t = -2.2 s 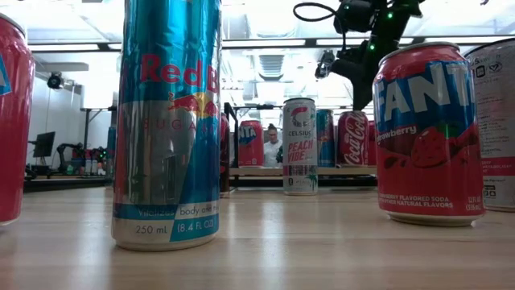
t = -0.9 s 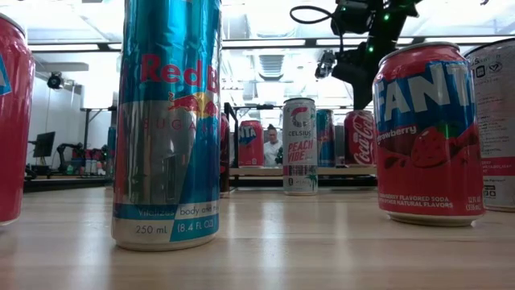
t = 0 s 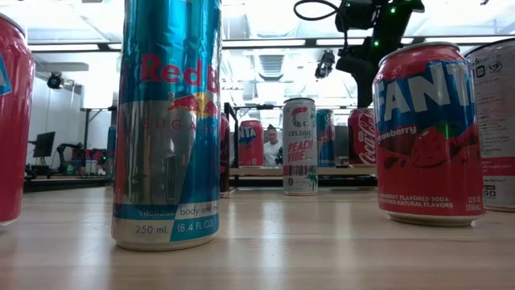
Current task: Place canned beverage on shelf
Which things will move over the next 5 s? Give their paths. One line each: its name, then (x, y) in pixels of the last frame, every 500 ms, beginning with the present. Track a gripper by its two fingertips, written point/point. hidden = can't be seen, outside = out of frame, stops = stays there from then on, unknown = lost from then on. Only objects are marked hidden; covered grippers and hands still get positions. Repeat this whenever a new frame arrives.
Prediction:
robot's left gripper: outside outside outside outside outside outside outside outside outside outside (236, 4)/outside
robot's right gripper: (362, 116)/(362, 116) (345, 95)/(346, 95) (312, 100)/(313, 100) (314, 122)/(314, 122) (316, 115)/(316, 115) (315, 110)/(315, 110) (319, 116)/(319, 116) (316, 109)/(316, 109) (296, 80)/(296, 81) (303, 47)/(303, 47) (330, 19)/(330, 19)

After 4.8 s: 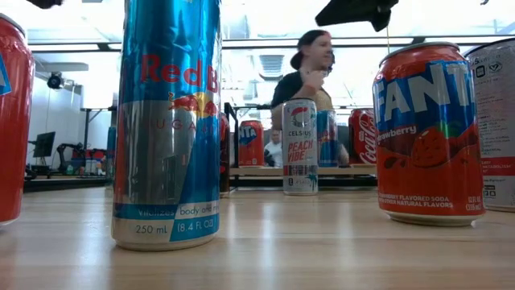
white Celsius Peach Vibe can: (300, 147) (300, 147) (300, 147) (300, 147) (301, 147) (302, 138) (301, 130) (299, 127) (297, 124) (297, 124) (298, 128)
robot's left gripper: outside (280, 39)/(295, 26) (306, 77)/(325, 73) (297, 105)/(317, 102) (302, 118)/(322, 116) (304, 117)/(319, 115) (305, 68)/(318, 63) (299, 81)/(311, 79) (296, 94)/(308, 93) (301, 105)/(314, 104) (300, 105)/(315, 104)
robot's right gripper: (316, 23)/(316, 23) (343, 13)/(343, 13) (348, 24)/(348, 24) (348, 26)/(348, 26) (348, 25)/(348, 26) (348, 26)/(348, 26) (349, 26)/(349, 26) stops

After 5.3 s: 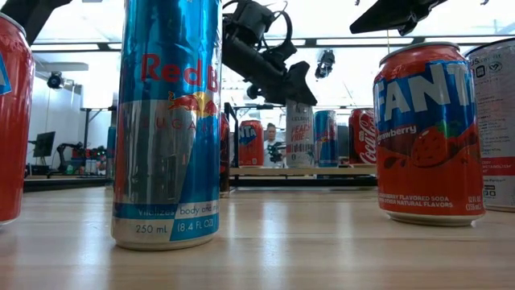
robot's left gripper: (299, 103)/(315, 103) (293, 84)/(307, 82) (286, 89)/(294, 88) (298, 111)/(299, 111) (295, 111)/(295, 111) (295, 108)/(295, 108) (304, 102)/(304, 102) (300, 102)/(300, 102) (297, 102)/(297, 102) (299, 110)/(299, 110) (298, 125)/(298, 125)

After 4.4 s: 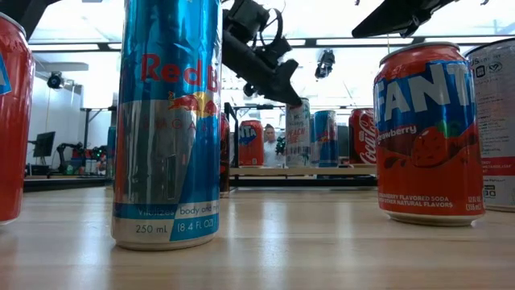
robot's left gripper: (300, 105)/(300, 105) (298, 123)/(298, 123) (299, 125)/(299, 125) (296, 125)/(296, 125) (297, 120)/(297, 120) (293, 118)/(293, 118) (291, 121)/(291, 121) (284, 120)/(284, 120) (287, 113)/(287, 113) (294, 83)/(294, 83) (237, 36)/(237, 36)
robot's right gripper: (352, 35)/(352, 35) (352, 35)/(352, 35) (352, 36)/(352, 36) (352, 36)/(352, 36) (352, 36)/(352, 36) (352, 37)/(352, 37) (352, 37)/(352, 37) (352, 42)/(352, 42) (351, 45)/(351, 45) (347, 38)/(347, 38) (321, 25)/(321, 25)

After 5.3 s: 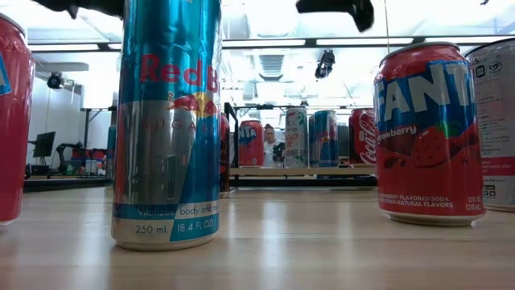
red Coca-Cola can: (208, 155) (208, 155) (208, 155) (208, 155) (208, 155) (208, 155) (208, 155) (209, 155) (210, 141) (243, 100) (315, 64)
robot's left gripper: (207, 28)/(207, 28) (183, 15)/(183, 15) (160, 5)/(160, 5) (148, 14)/(148, 14) (149, 10)/(149, 10) (150, 6)/(150, 6) (150, 5)/(150, 5) outside outside stops
robot's right gripper: (296, 8)/(296, 9) (258, 7)/(258, 7) (227, 44)/(227, 44) (214, 66)/(215, 66) (206, 59)/(213, 64) (191, 86)/(212, 98) (195, 112)/(218, 118) (193, 131)/(216, 134) (197, 126)/(217, 130) (222, 58)/(239, 71) (303, 50)/(323, 55)

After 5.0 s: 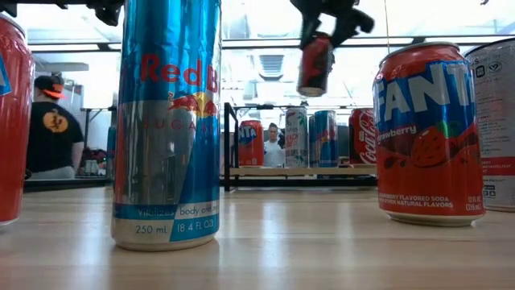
red Coca-Cola can: (315, 64) (351, 76) (371, 73) (382, 99) (383, 118) hidden hidden hidden (384, 122) (381, 101) (385, 82)
robot's right gripper: (303, 50)/(323, 55) (337, 65)/(358, 64) (356, 63)/(377, 61) (371, 81)/(394, 80) (368, 99)/(391, 98) (363, 109)/(386, 106) (362, 118)/(385, 114) (362, 121)/(385, 117) (364, 116)/(387, 113) (362, 90)/(384, 87) (368, 68)/(388, 65)

